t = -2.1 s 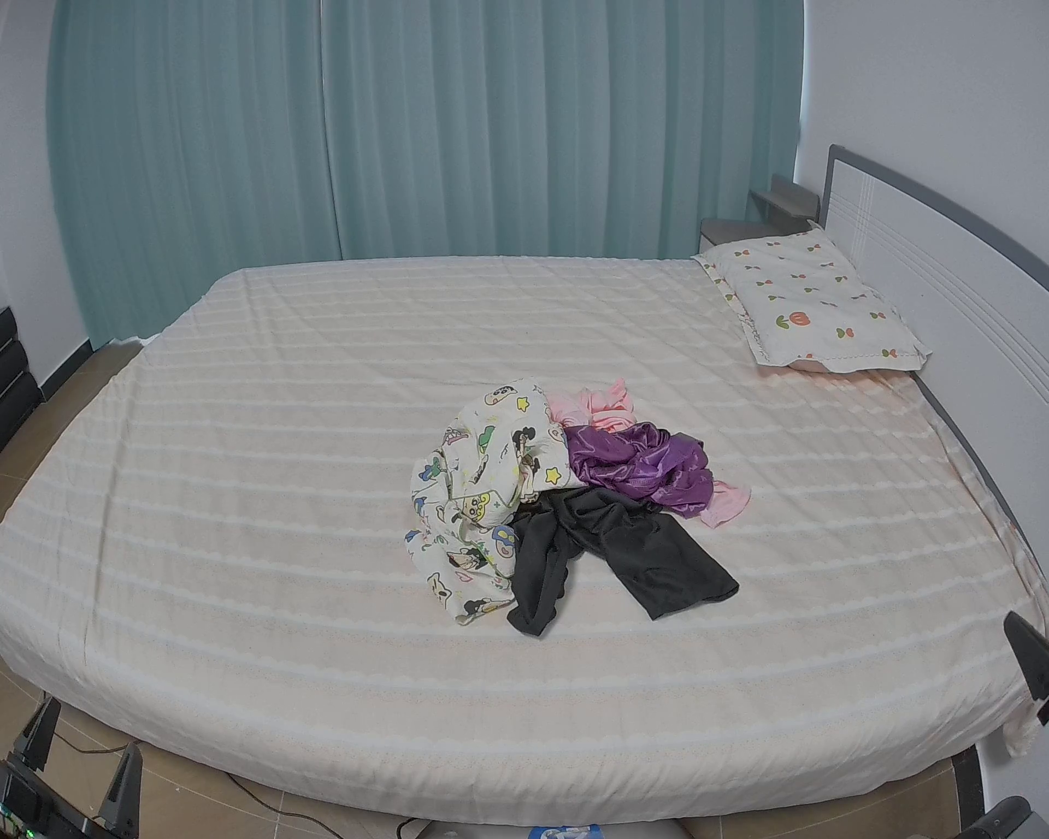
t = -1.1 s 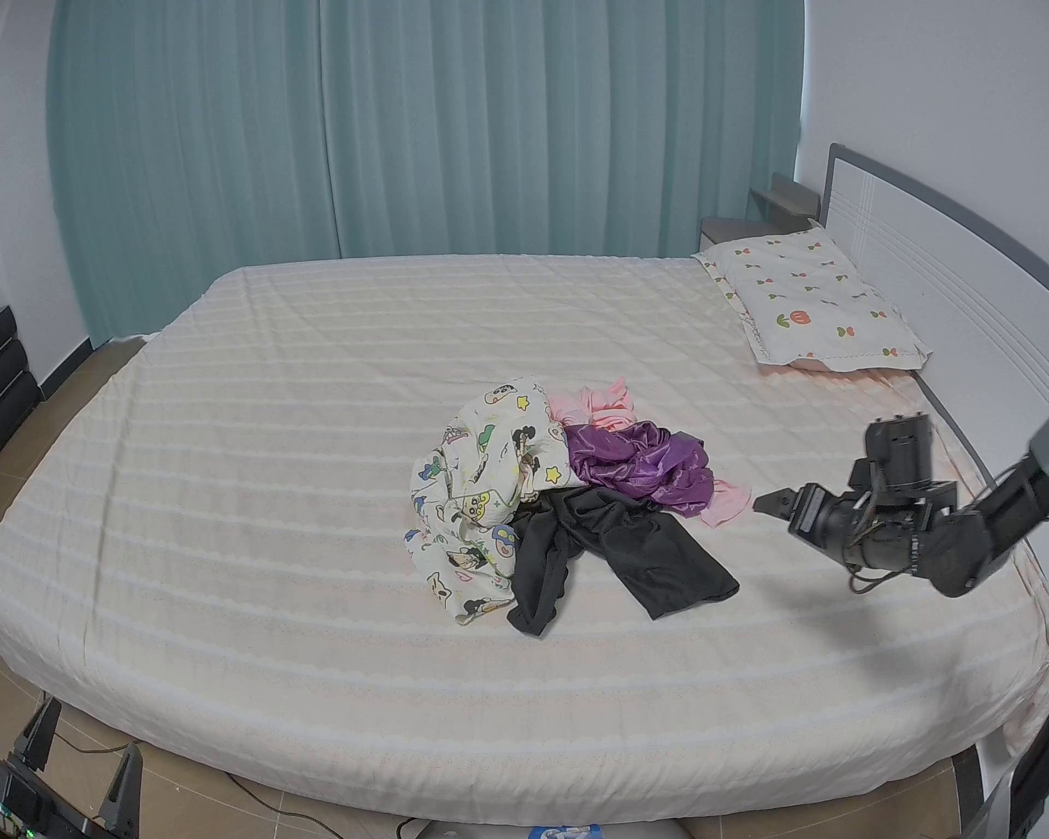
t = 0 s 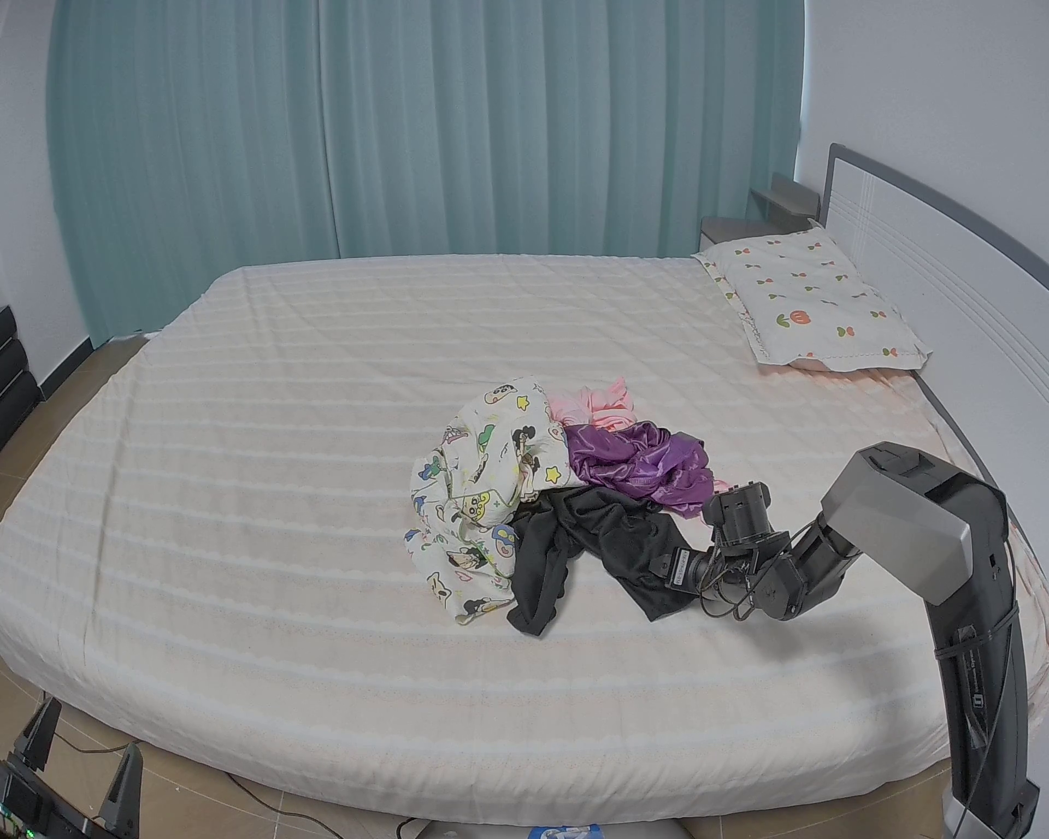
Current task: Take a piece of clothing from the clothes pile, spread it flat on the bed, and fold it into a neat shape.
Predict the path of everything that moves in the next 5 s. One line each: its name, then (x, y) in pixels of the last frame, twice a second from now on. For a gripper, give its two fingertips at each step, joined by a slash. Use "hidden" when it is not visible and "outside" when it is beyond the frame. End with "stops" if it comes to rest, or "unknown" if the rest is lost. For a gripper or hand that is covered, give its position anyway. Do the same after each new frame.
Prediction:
black T-shirt: (613, 551) (615, 549) (616, 548) (620, 551) (622, 554) (621, 556) (621, 556) (621, 556) (597, 534) (572, 513) (554, 504)
robot's left gripper: (57, 701)/(133, 746) (57, 701)/(133, 746) (8, 651)/(70, 696) (74, 561)/(143, 589) (246, 542)/(330, 543) (432, 567)/(510, 550) (504, 604)/(575, 586) (533, 606)/(557, 598) (521, 599)/(526, 596) (458, 491)/(463, 486) (391, 431)/(394, 424)
robot's right gripper: (658, 565)/(701, 575) (687, 563)/(691, 564) (714, 560)/(716, 563) (721, 579)/(722, 582) (720, 586)/(722, 589) (716, 590)/(717, 594) (718, 590)/(720, 593) (720, 590)/(722, 593) (724, 584)/(726, 588) (728, 453)/(729, 456) (764, 411)/(765, 415)

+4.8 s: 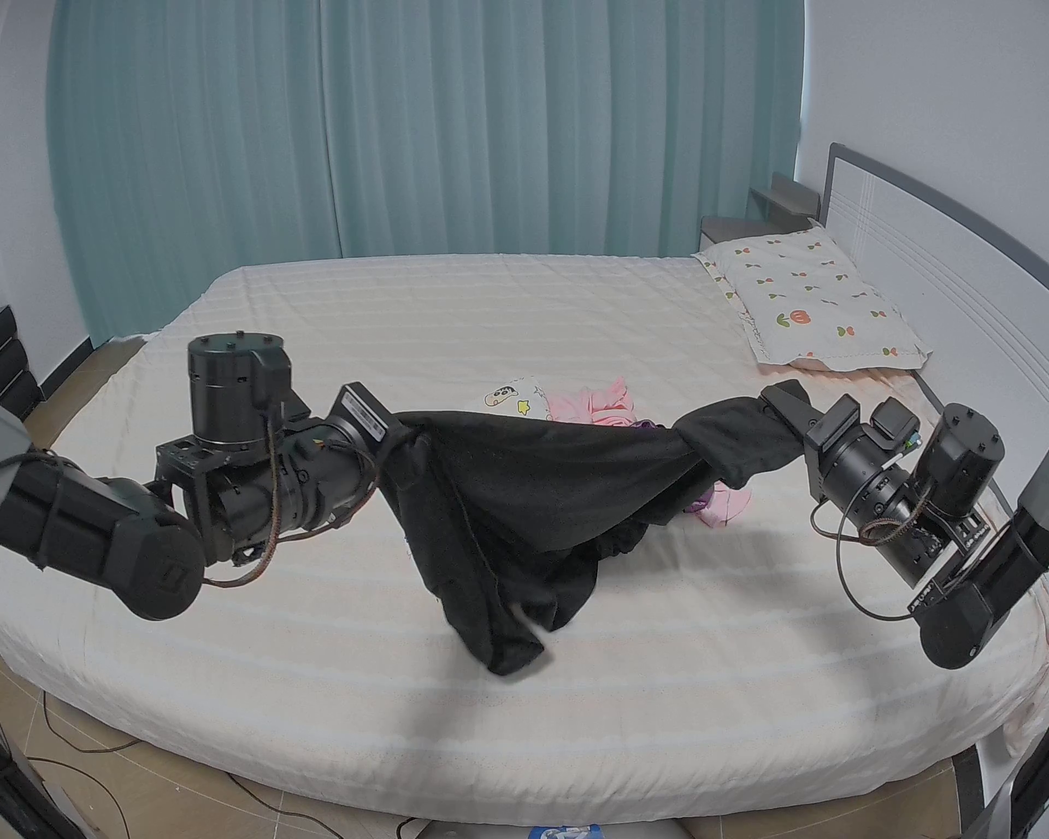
black T-shirt: (557, 500) (549, 511) (545, 523) (555, 533) (559, 518) (546, 511) (533, 513) (536, 501) (539, 488) (533, 488) (538, 513)
robot's left gripper: (405, 430)/(409, 423) (386, 438)/(389, 431) (389, 455)/(391, 448) (395, 466)/(398, 459) (397, 467)/(400, 460) (367, 438)/(370, 430) (340, 419)/(343, 412) (332, 415)/(334, 407) (317, 400)/(320, 393) (313, 396)/(315, 388) (328, 427)/(331, 419)
robot's right gripper: (774, 391)/(775, 395) (760, 414)/(761, 418) (757, 417)/(757, 421) (756, 416)/(757, 420) (756, 416)/(756, 420) (747, 408)/(748, 412) (711, 406)/(713, 409) (687, 367)/(689, 371) (694, 339)/(697, 343) (702, 338)/(705, 341) (722, 382)/(724, 385)

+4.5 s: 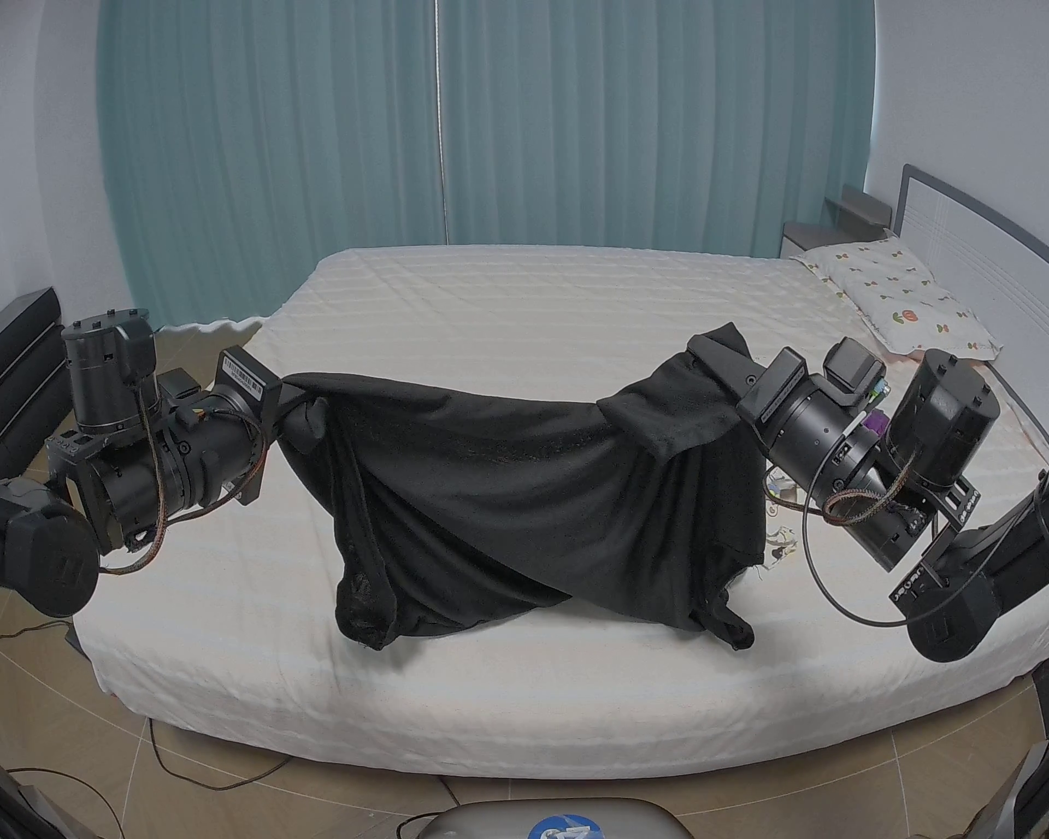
black T-shirt: (533, 488) (538, 513) (549, 503) (583, 460) (604, 431) (579, 461) (578, 508) (577, 550) (577, 575) (580, 598) (587, 619)
robot's left gripper: (313, 396)/(315, 388) (328, 427)/(331, 419) (329, 420)/(332, 412) (285, 333)/(287, 323) (330, 357)/(333, 348) (356, 375)/(359, 368) (377, 406)/(380, 400) (386, 425)/(389, 419) (393, 440)/(396, 435) (375, 479)/(413, 419) (359, 511)/(397, 453)
robot's right gripper: (702, 338)/(705, 341) (722, 382)/(724, 385) (777, 371)/(779, 375) (878, 120)/(878, 126) (808, 146)/(810, 150) (763, 219)/(766, 223) (742, 268)/(745, 271) (731, 314)/(734, 317) (724, 347)/(727, 350) (693, 364)/(733, 401) (714, 403)/(755, 441)

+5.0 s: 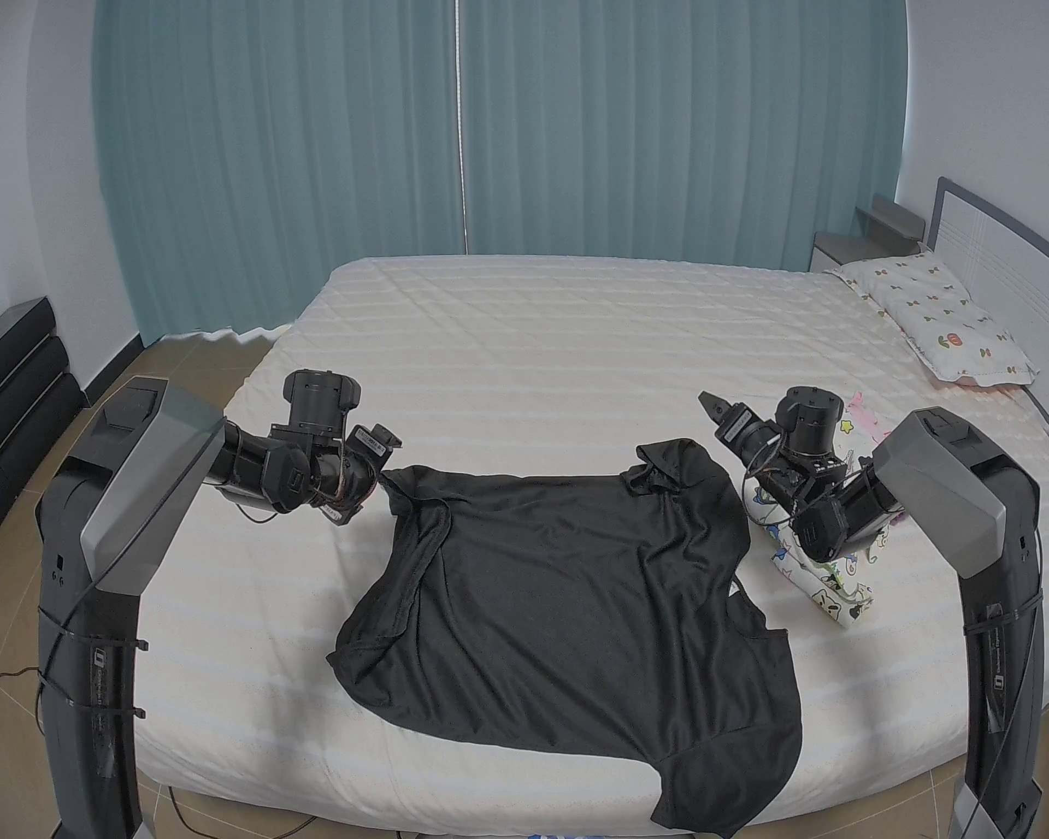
robot's left gripper: (359, 511)/(397, 453) (344, 615)/(389, 557) (332, 639)/(387, 589) (341, 653)/(400, 614) (336, 663)/(339, 661) (295, 690)/(299, 688) (288, 704)/(292, 701) (281, 709)/(285, 707) (273, 731)/(277, 729) (265, 747)/(271, 745) (243, 748)/(312, 722)
robot's right gripper: (714, 403)/(755, 441) (748, 509)/(786, 553) (759, 541)/(794, 586) (757, 544)/(791, 588) (757, 548)/(791, 591) (757, 569)/(796, 608) (749, 642)/(797, 662) (758, 672)/(787, 681) (798, 688)/(801, 688) (798, 699)/(806, 698) (783, 642)/(830, 655)

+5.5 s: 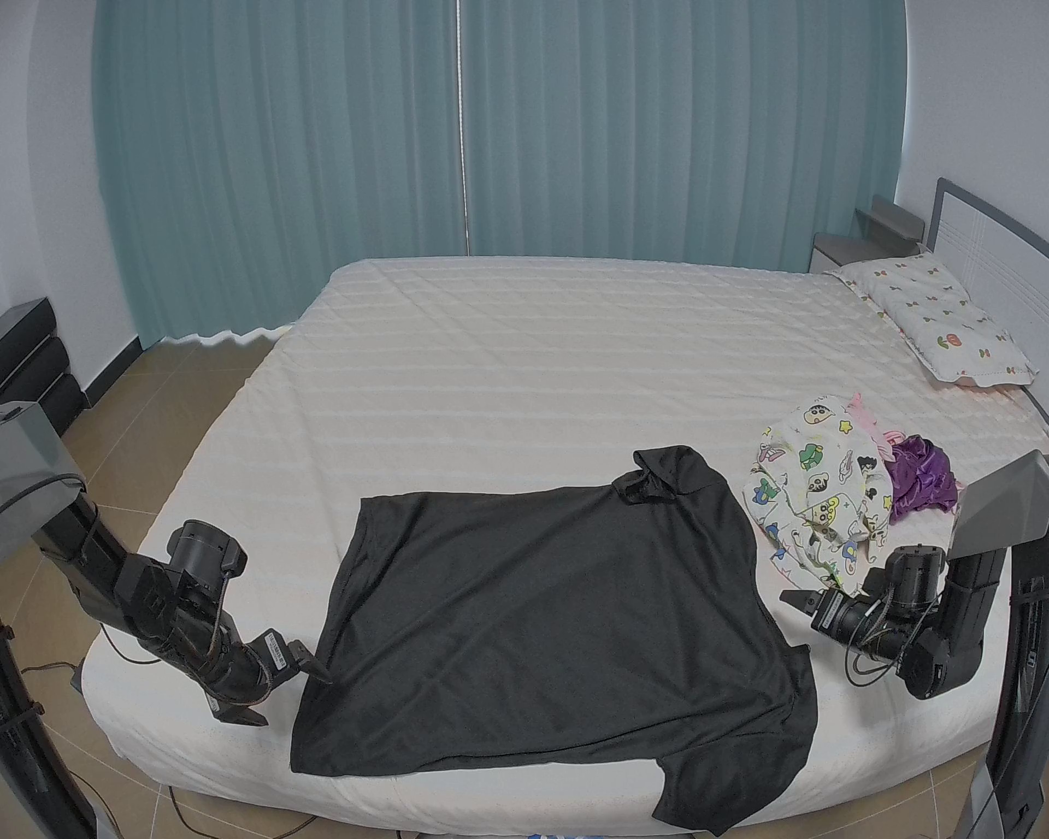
black T-shirt: (574, 636) (574, 636) (574, 636) (574, 623) (575, 611) (609, 609) (637, 612) (640, 628) stops
robot's left gripper: (269, 719)/(330, 677) (280, 718)/(338, 672) (278, 720)/(335, 675) (277, 724)/(334, 678) (277, 723)/(335, 676) (275, 717)/(332, 670) (280, 702)/(332, 649) (284, 706)/(337, 654) stops
robot's right gripper: (784, 587)/(825, 613) (747, 566)/(789, 593) (745, 570)/(787, 600) (761, 581)/(799, 616) (761, 585)/(799, 620) (761, 583)/(799, 618) (765, 536)/(802, 573) (728, 478)/(764, 523) (709, 458)/(741, 505) (710, 442)/(742, 487) (721, 391)/(746, 435)

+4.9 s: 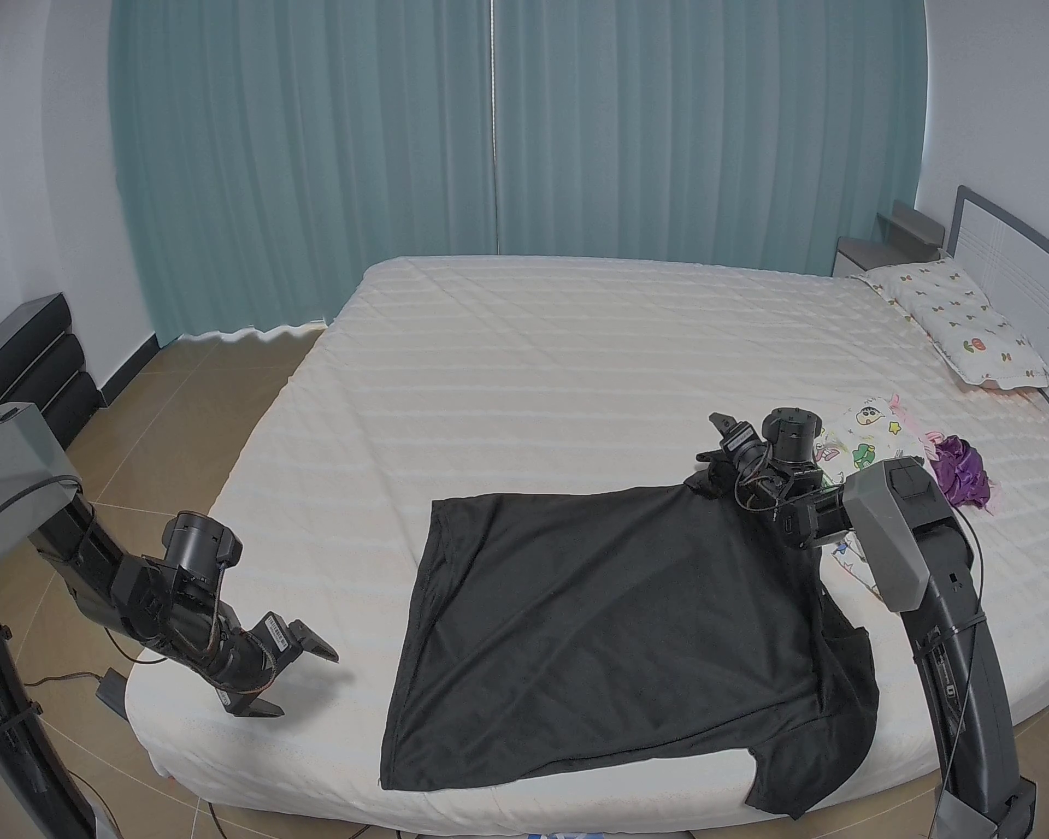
robot's right gripper: (717, 405)/(743, 449) (753, 356)/(777, 402) (769, 440)/(806, 471) (766, 468)/(784, 482) (796, 467)/(798, 468) (782, 453)/(814, 480) (736, 404)/(771, 443) (721, 424)/(754, 467) (734, 447)/(736, 449) (736, 389)/(737, 392) (728, 367)/(757, 411)

